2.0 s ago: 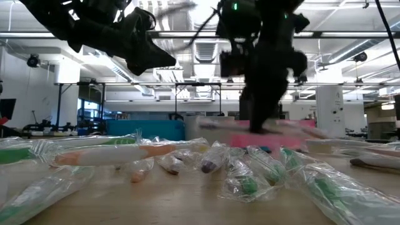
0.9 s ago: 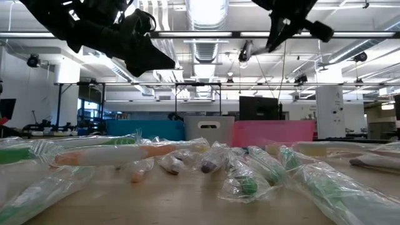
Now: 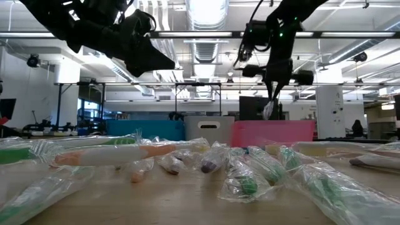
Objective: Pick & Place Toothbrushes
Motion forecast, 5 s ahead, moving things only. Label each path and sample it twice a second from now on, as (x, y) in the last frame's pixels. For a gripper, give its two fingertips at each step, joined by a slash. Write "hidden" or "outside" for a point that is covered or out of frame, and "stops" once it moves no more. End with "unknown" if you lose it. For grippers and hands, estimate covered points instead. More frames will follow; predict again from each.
wrapped purple toothbrush: (269, 109) (268, 119) hidden hidden hidden hidden hidden hidden hidden hidden hidden
robot's right gripper: (272, 103)/(271, 103) (268, 114)/(268, 114) (270, 129)/(270, 129) (272, 134)/(271, 134) (273, 133)/(266, 132) (246, 97)/(243, 96) (219, 34)/(219, 35) (216, 28)/(216, 32) (208, 35)/(209, 41) (215, 48)/(215, 55) (245, 58)/(244, 62)

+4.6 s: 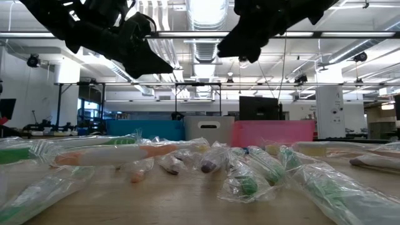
wrapped orange toothbrush: (338, 151) (338, 151) (338, 151) (338, 151) (338, 151) (338, 151) (338, 151) (338, 151) (337, 141) (308, 121) (262, 97)
robot's right gripper: (219, 49)/(219, 56) (251, 61)/(250, 64) (285, 82)/(285, 82) (311, 84)/(311, 84) (319, 93)/(319, 94) (341, 131)/(341, 132) (334, 137)/(334, 138) (343, 157)/(343, 155) (343, 155)/(344, 155) (308, 105)/(308, 105) (252, 81)/(253, 81)

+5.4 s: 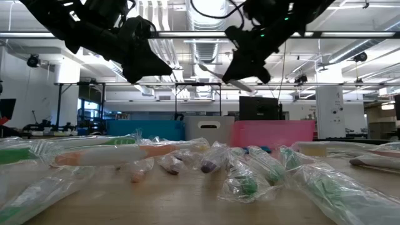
wrapped orange toothbrush: (225, 78) (215, 93) (212, 112) hidden hidden hidden hidden hidden hidden hidden hidden
robot's left gripper: (170, 73)/(170, 71) (170, 73)/(170, 71) (169, 73)/(169, 72) (169, 74)/(169, 72) (169, 74)/(169, 72) (169, 74)/(169, 72) (168, 76)/(168, 74) (142, 96)/(141, 93) (106, 69)/(108, 66) (58, 74)/(59, 74) (17, 88)/(23, 87)
robot's right gripper: (223, 81)/(223, 82) (206, 103)/(207, 104) (212, 118)/(213, 118) (213, 127)/(214, 127) (210, 126)/(215, 127) (208, 97)/(215, 101) (219, 66)/(220, 67) (227, 83)/(228, 83) (229, 86)/(229, 86) (238, 84)/(238, 84) (237, 82)/(237, 82)

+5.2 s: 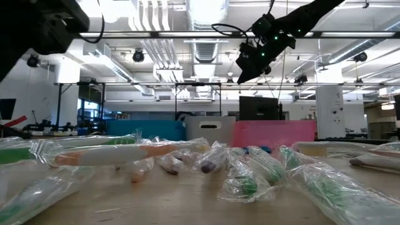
wrapped green toothbrush: (3, 143) (3, 143) (3, 143) (3, 143) (3, 143) (4, 139) (16, 119) (68, 99) (116, 99) (139, 92) (153, 106)
robot's left gripper: outside outside outside outside outside outside outside (79, 98)/(83, 97) (123, 96)/(125, 95) (142, 86)/(144, 85) (155, 100)/(157, 99)

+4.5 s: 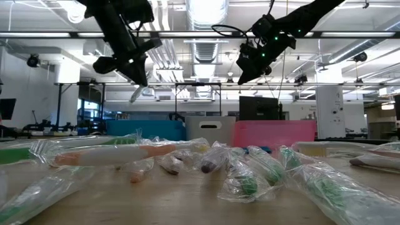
wrapped green toothbrush: (139, 92) (153, 106) (159, 114) hidden hidden hidden hidden hidden hidden hidden hidden
robot's left gripper: (142, 86)/(144, 85) (155, 100)/(157, 99) (156, 118)/(157, 118) (153, 131)/(155, 131) (151, 133)/(156, 133) (145, 124)/(154, 125) (156, 99)/(165, 100) (138, 85)/(147, 85) (92, 83)/(106, 82) (14, 98)/(28, 101) outside

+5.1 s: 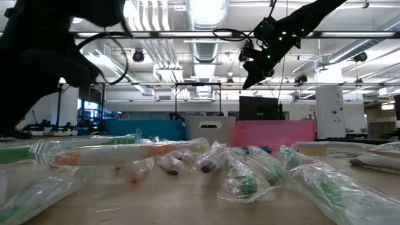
wrapped purple toothbrush: hidden hidden hidden hidden (78, 99) (144, 47) (170, 28) (197, 16) (200, 13) (208, 25) (216, 37)
robot's left gripper: outside/(1, 130) (11, 134)/(24, 136) outside/(7, 167) (5, 160)/(7, 160) (104, 90)/(106, 90) (143, 43)/(144, 43) (174, 23)/(175, 23) (196, 15)/(197, 15) (199, 9)/(200, 9) (199, 13)/(199, 12) (182, 29)/(187, 24)
robot's right gripper: (243, 89)/(243, 89) (243, 89)/(244, 89) (243, 89)/(244, 89) (243, 89)/(243, 89) (226, 71)/(226, 71) (218, 37)/(218, 37) (214, 26)/(214, 26) (208, 22)/(204, 27) (198, 23)/(196, 29) (195, 26)/(195, 27) (208, 38)/(207, 39)

